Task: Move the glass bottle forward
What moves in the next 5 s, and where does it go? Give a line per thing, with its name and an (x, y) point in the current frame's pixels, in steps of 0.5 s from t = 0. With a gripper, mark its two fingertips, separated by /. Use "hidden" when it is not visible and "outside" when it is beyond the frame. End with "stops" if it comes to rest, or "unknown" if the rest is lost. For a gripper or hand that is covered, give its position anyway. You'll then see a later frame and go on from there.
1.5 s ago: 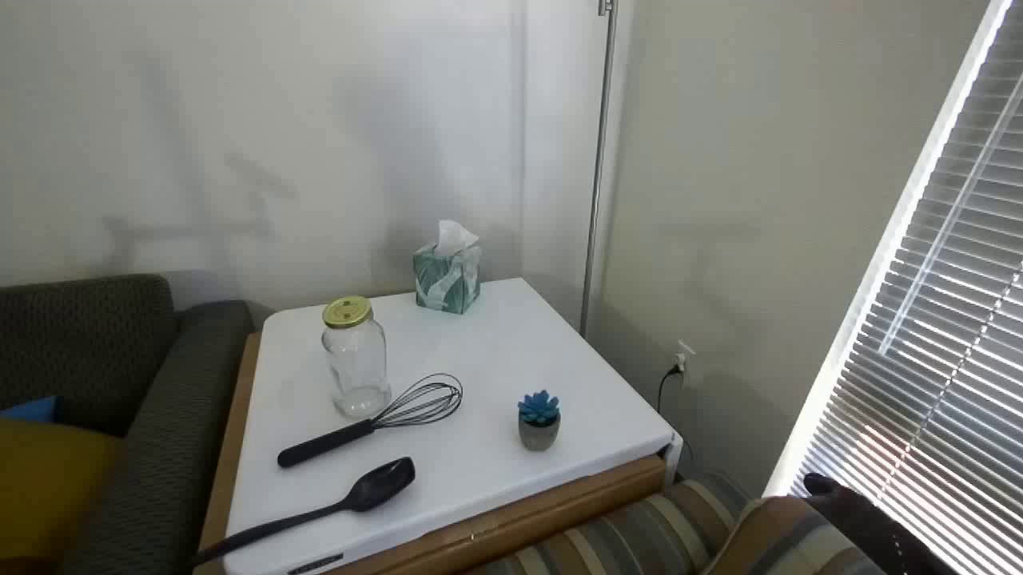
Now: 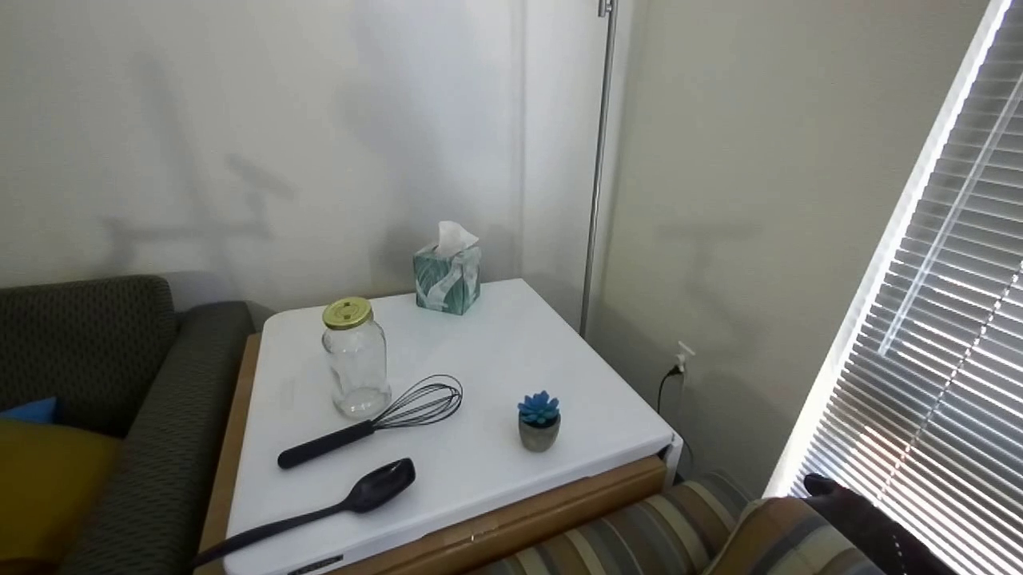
gripper: outside outside (62, 72)/outside (144, 253)/(106, 234) (149, 287)/(119, 263) (153, 294)/(147, 264) (156, 334)/(169, 299) (187, 377)/(193, 340) (185, 373)/(192, 333) (211, 376)/(213, 338) (225, 373)/(220, 359)

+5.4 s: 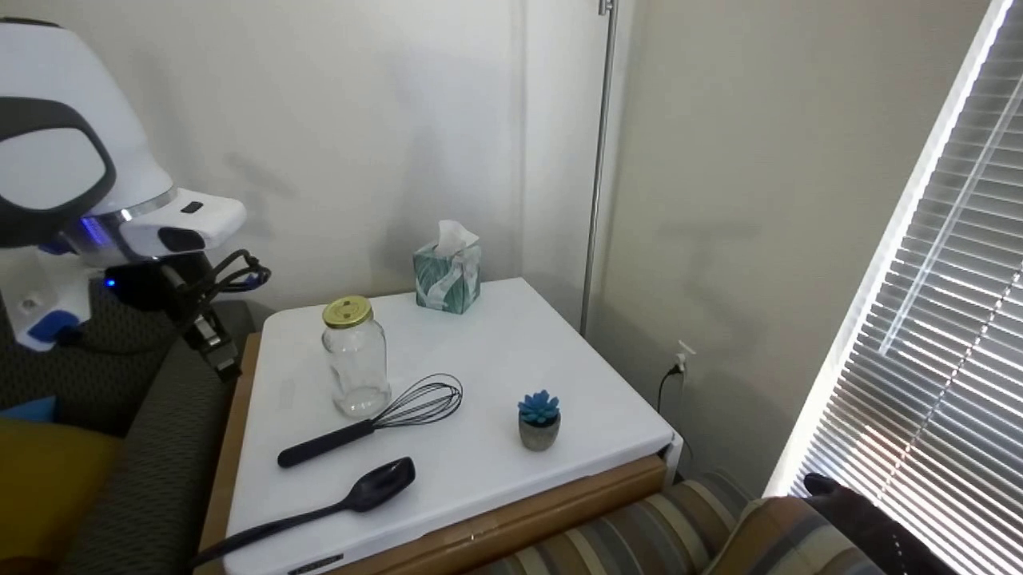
glass jar with yellow lid: (356, 358) (356, 358) (356, 358) (356, 358) (356, 358) (356, 358) (356, 358) (359, 357) (368, 355) (397, 347) (424, 339)
gripper: (233, 371)/(233, 371) (233, 370)/(232, 370) (244, 372)/(243, 372) (281, 377)/(281, 377) (301, 381)/(301, 380) (312, 380)/(312, 380) (323, 381)/(323, 381) (329, 383)/(329, 383) (337, 386)/(337, 386) (369, 374)/(369, 374) (398, 369)/(397, 368)

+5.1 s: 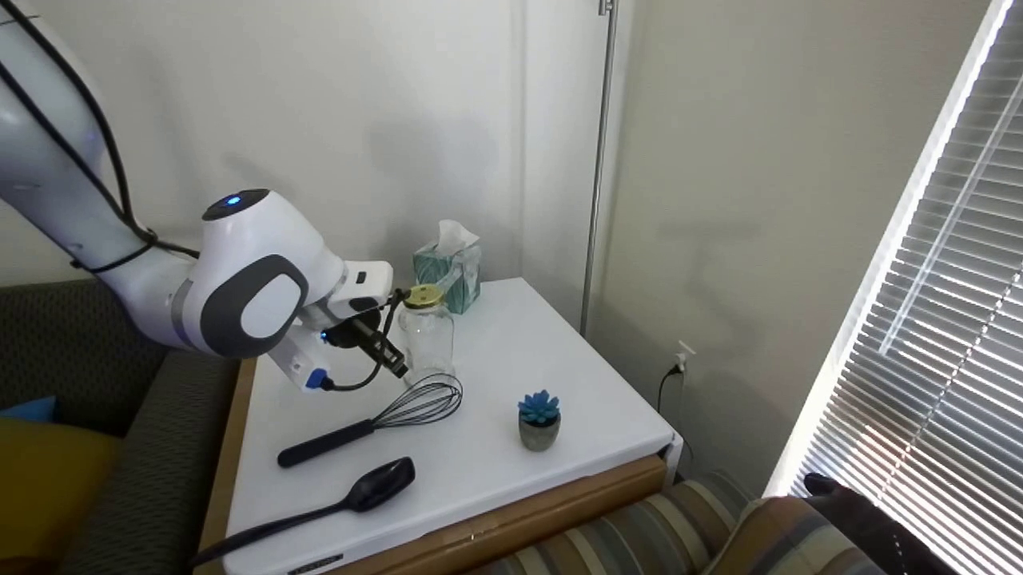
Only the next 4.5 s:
glass jar with yellow lid: (427, 339) (445, 335) (456, 331) (466, 328) (473, 327) stops
gripper: (400, 369)/(400, 369) (422, 374)/(421, 374) (432, 371)/(431, 370) (443, 368)/(443, 368) (454, 367)/(453, 367) (458, 368)/(458, 367) (421, 366)/(420, 366) (379, 339)/(379, 339) (324, 295)/(323, 294) (304, 264)/(291, 248)

